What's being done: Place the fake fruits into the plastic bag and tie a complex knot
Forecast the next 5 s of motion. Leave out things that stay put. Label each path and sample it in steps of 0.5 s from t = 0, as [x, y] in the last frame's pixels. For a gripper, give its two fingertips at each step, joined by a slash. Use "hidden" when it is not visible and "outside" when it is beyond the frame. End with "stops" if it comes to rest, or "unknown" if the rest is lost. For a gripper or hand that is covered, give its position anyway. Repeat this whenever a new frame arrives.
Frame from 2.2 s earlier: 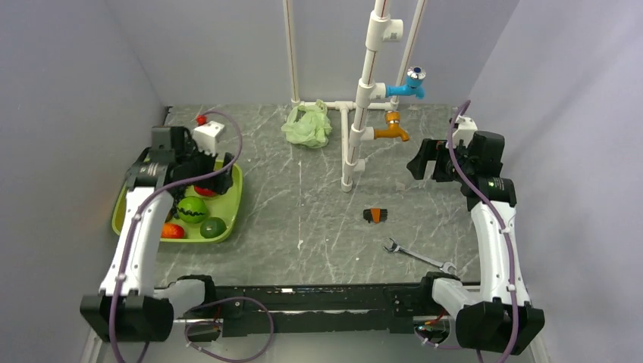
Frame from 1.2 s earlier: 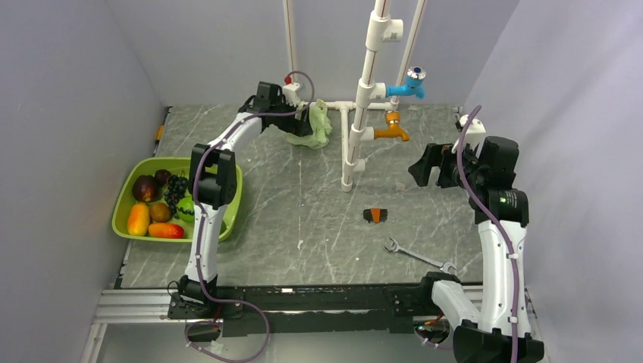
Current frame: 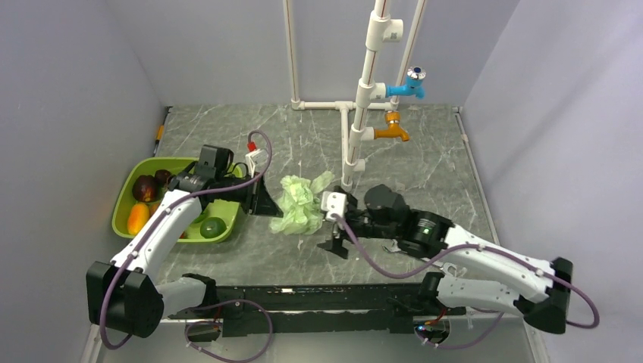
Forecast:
light green plastic bag: [299, 205] [293, 202] [291, 202] [292, 208] [292, 206] [289, 200] [305, 209] [312, 211] [316, 210] [309, 219] [295, 230]
robot's left gripper: [283, 214]/[283, 214] [268, 212]/[268, 212] [236, 192]/[249, 208] [274, 168]/[281, 197] [258, 172]/[258, 172] [258, 175]/[258, 175] [283, 195]/[283, 198] [258, 182]/[266, 217] [280, 216]/[280, 216] [240, 191]/[249, 213] [282, 198]/[279, 235]
robot's right gripper: [318, 243]/[324, 208] [321, 223]/[322, 222] [342, 203]/[343, 202] [335, 210]/[335, 209] [349, 204]/[349, 203] [333, 214]/[341, 178] [296, 201]/[297, 196] [320, 211]/[320, 211] [319, 216]/[319, 216] [334, 217]/[334, 216] [314, 210]/[314, 209]

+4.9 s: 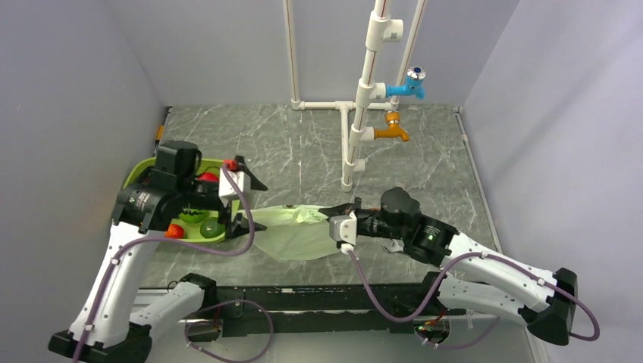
light green plastic bag: [299, 231] [287, 226] [287, 217] [295, 212] [315, 243] [299, 244] [293, 212] [296, 218] [294, 224] [293, 230] [291, 232]
robot's left gripper: [267, 189]/[268, 226] [283, 206]/[283, 206] [272, 200]/[272, 200] [251, 178]/[251, 178] [271, 254]/[255, 287] [294, 177]/[292, 210] [269, 139]/[278, 166] [265, 151]/[269, 185] [330, 202]/[324, 226] [299, 194]/[299, 194] [298, 190]/[298, 190]
robot's right gripper: [318, 211]/[318, 211] [319, 225]/[321, 190] [341, 210]/[342, 206] [357, 178]/[357, 178] [369, 231]/[369, 230] [365, 240]/[365, 239] [347, 204]/[347, 203] [345, 207]/[345, 206] [332, 210]/[332, 209] [346, 209]/[347, 201] [342, 193]/[356, 158]

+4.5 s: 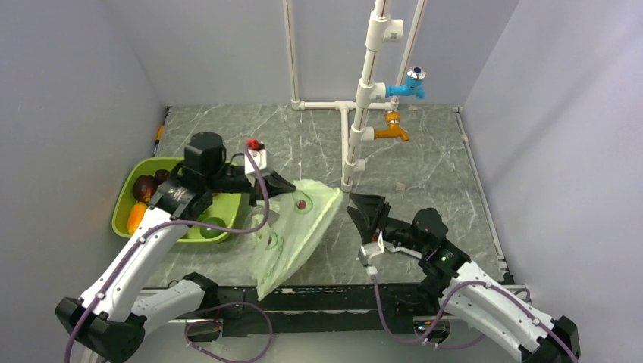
light green plastic bag: [292, 231] [291, 232] [289, 233] [299, 226] [304, 224] [298, 221] [301, 219] [313, 225] [305, 214] [308, 221] [314, 220]
robot's left gripper: [296, 189]/[296, 189] [300, 194]/[300, 194] [315, 214]/[315, 214] [306, 205]/[307, 233] [277, 163]/[279, 200] [274, 207]/[273, 209] [267, 188]/[267, 188] [290, 193]/[290, 193] [267, 179]/[267, 179] [289, 186]/[289, 186] [281, 168]/[281, 181]
robot's right gripper: [346, 210]/[348, 196] [340, 197]/[354, 163] [339, 236]/[350, 211] [342, 215]/[342, 215] [346, 209]/[346, 208] [354, 208]/[354, 207] [368, 229]/[367, 199] [320, 222]/[321, 182] [379, 236]/[386, 200] [302, 211]/[306, 172] [304, 200]/[304, 199]

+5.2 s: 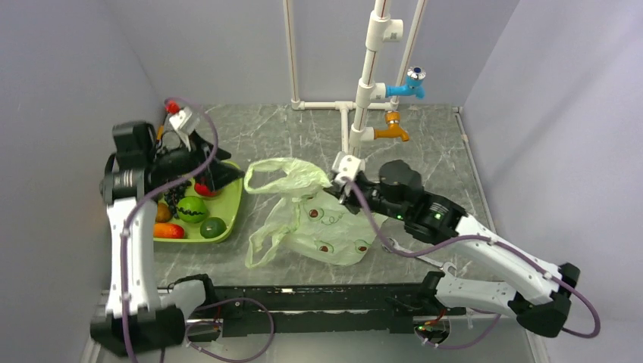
light green plastic bag: [318, 216] [323, 197] [318, 209] [314, 217] [307, 216] [299, 213] [299, 213] [308, 210] [315, 204] [306, 209] [299, 211]
robot's left gripper: [231, 154]/[245, 172] [256, 198]/[268, 212] [231, 190]/[231, 190] [248, 197]/[248, 197] [258, 200]/[258, 200] [243, 188]/[243, 188] [234, 179]/[234, 179] [257, 189]/[257, 189] [261, 177]/[261, 177] [262, 179]/[262, 179] [268, 188]/[268, 188]
robot's right gripper: [324, 188]/[324, 187] [336, 170]/[337, 170] [370, 167]/[371, 167] [345, 202]/[362, 174] [306, 177]/[323, 140] [350, 214]/[359, 179] [394, 223]/[401, 197] [367, 208]/[378, 172] [345, 197]/[355, 159] [336, 205]/[352, 175] [339, 212]/[348, 187]

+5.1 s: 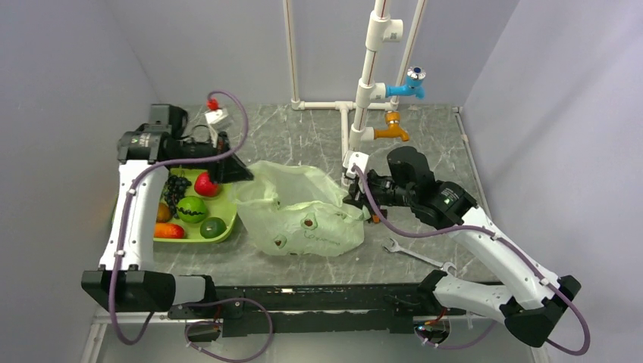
light green plastic bag: [297, 211] [294, 211] [284, 216] [282, 217] [286, 218] [296, 220] [298, 220] [304, 210] [299, 205] [296, 204] [293, 200]
robot's left gripper: [254, 175]/[254, 176] [279, 168]/[280, 208] [318, 198]/[318, 198] [314, 198]/[314, 198] [319, 194]/[318, 197] [279, 190]/[283, 221] [290, 192]/[301, 223] [301, 187]/[301, 187] [288, 192]/[288, 192] [286, 188]/[286, 188] [288, 193]/[288, 193]
robot's right gripper: [344, 200]/[345, 196] [341, 205]/[341, 203] [332, 219]/[338, 185] [325, 194]/[338, 163] [328, 193]/[329, 189] [335, 197]/[335, 196] [334, 187]/[334, 187] [321, 160]/[335, 142] [352, 178]/[374, 156] [307, 196]/[331, 183] [289, 181]/[315, 173]

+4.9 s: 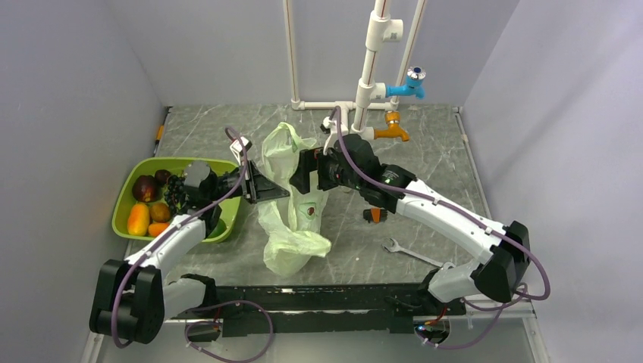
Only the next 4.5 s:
light green plastic bag: [293, 200] [293, 204] [283, 204] [277, 197] [285, 196] [290, 208] [292, 212] [289, 215] [287, 217] [285, 219]
robot's left gripper: [289, 193]/[289, 193] [289, 196]/[289, 196] [256, 185]/[256, 185] [236, 189]/[248, 203] [250, 177]/[258, 194] [261, 207]/[261, 207] [263, 211]/[263, 211] [212, 160]/[233, 182] [185, 176]/[208, 189] [195, 180]/[215, 193]
robot's right gripper: [291, 179]/[317, 172] [286, 189]/[307, 177] [319, 175]/[319, 175] [321, 180]/[321, 179] [320, 186]/[320, 186] [317, 188]/[334, 164] [300, 179]/[314, 151] [303, 164]/[303, 163] stops

